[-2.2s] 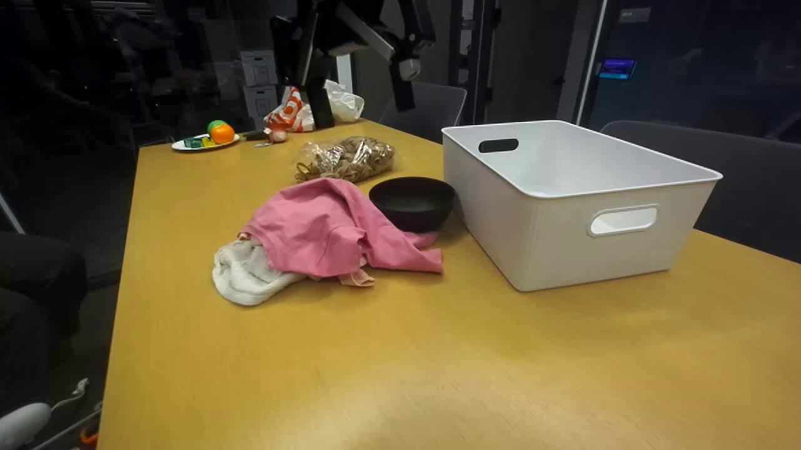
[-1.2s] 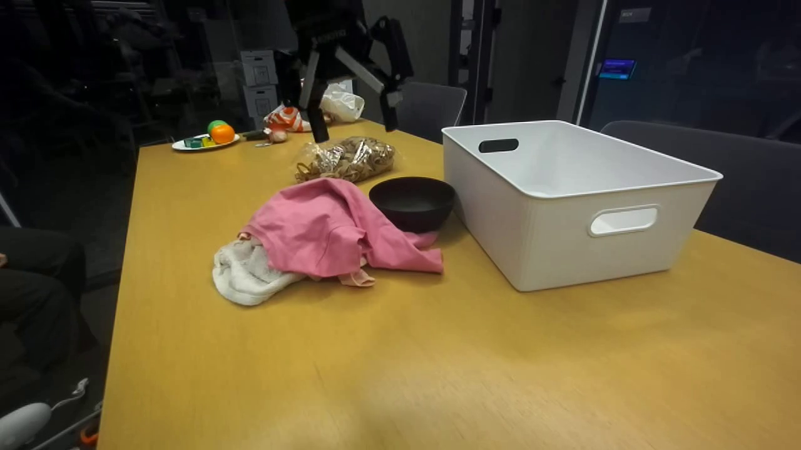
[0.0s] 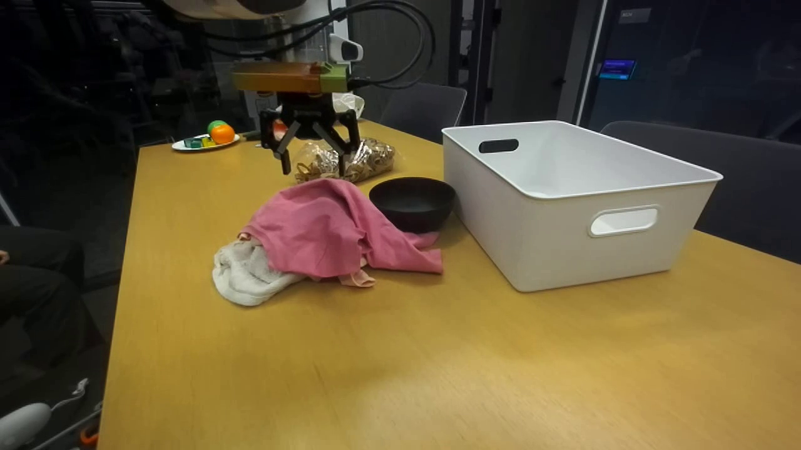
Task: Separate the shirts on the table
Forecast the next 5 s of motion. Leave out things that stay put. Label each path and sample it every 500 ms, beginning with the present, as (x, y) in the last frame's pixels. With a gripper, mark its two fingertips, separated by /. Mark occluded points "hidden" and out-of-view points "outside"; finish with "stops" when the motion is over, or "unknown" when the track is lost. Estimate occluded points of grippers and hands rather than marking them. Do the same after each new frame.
pink shirt: (335, 230) (335, 232) (335, 234) (338, 231) (353, 215) (394, 201) (426, 242) (416, 325) (418, 362) (419, 381) (419, 381)
peach shirt: (313, 241) (313, 242) (313, 243) (316, 241) (329, 229) (364, 226) (394, 276) (397, 356) (406, 375) (411, 385) (411, 385)
gripper: (342, 174)/(291, 174) (350, 188)/(301, 192) (341, 195)/(313, 198) (332, 199)/(329, 199) (357, 166)/(353, 166) (395, 125)/(391, 126) (438, 115)/(432, 117) (459, 166)/(421, 172) (465, 179)/(388, 187) (462, 224)/(386, 227) (463, 248)/(388, 246)

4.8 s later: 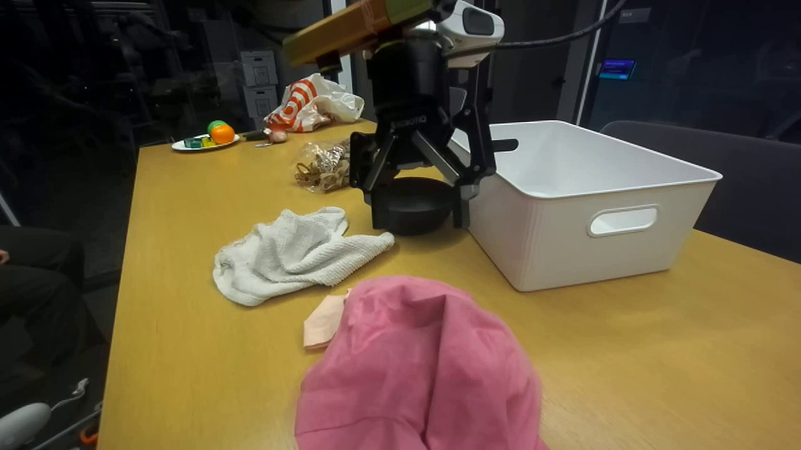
pink shirt: (419, 381) (419, 381) (419, 381) (421, 379) (437, 373) (471, 362) (491, 321) (463, 329) stops
gripper: (461, 228)/(385, 230) (484, 295)/(406, 282) (503, 345)/(428, 315) (480, 350)/(448, 334) (473, 335)/(467, 332) (502, 274)/(492, 271) (505, 167)/(494, 167) (424, 70)/(416, 72) (394, 81)/(371, 88) (420, 157)/(360, 166) (436, 216)/(370, 219)

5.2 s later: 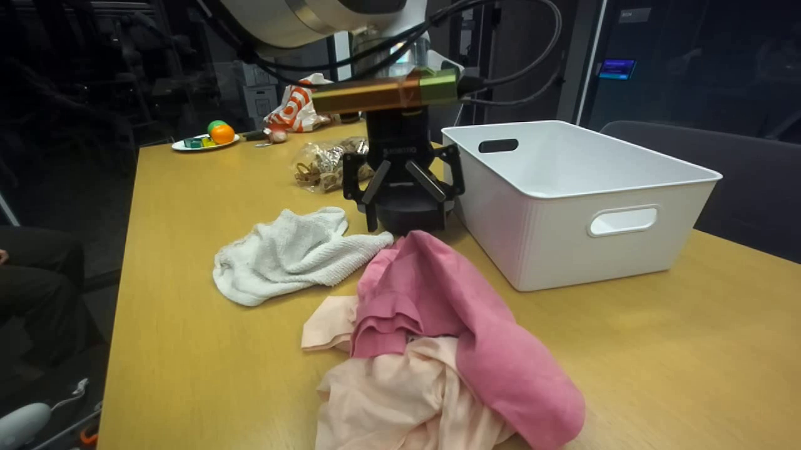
pink shirt: (463, 333) (463, 333) (463, 333) (463, 324) (458, 290) (415, 221) (341, 173) (283, 159) (239, 157) (226, 167) (221, 195)
gripper: (441, 230)/(376, 232) (449, 264)/(386, 264) (443, 285)/(403, 284) (434, 275)/(429, 275) (449, 225)/(444, 225) (417, 156)/(412, 156) (343, 112)/(338, 112) (275, 108)/(271, 109) (232, 112)/(228, 113) (219, 126)/(216, 127) (213, 141)/(206, 143)

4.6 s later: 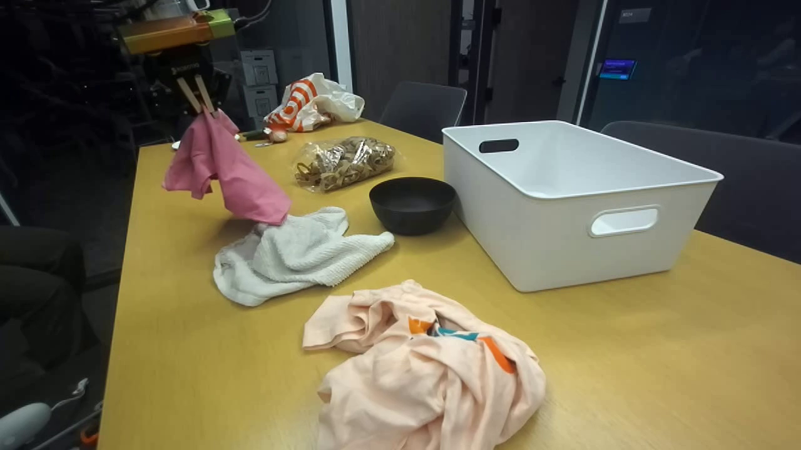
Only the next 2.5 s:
pink shirt: (225, 170) (219, 202) (220, 208) stops
gripper: (217, 131)/(214, 132) (217, 140)/(205, 144) (265, 124)/(230, 139) (345, 95)/(297, 119) (365, 35)/(296, 67) (361, 1)/(283, 23)

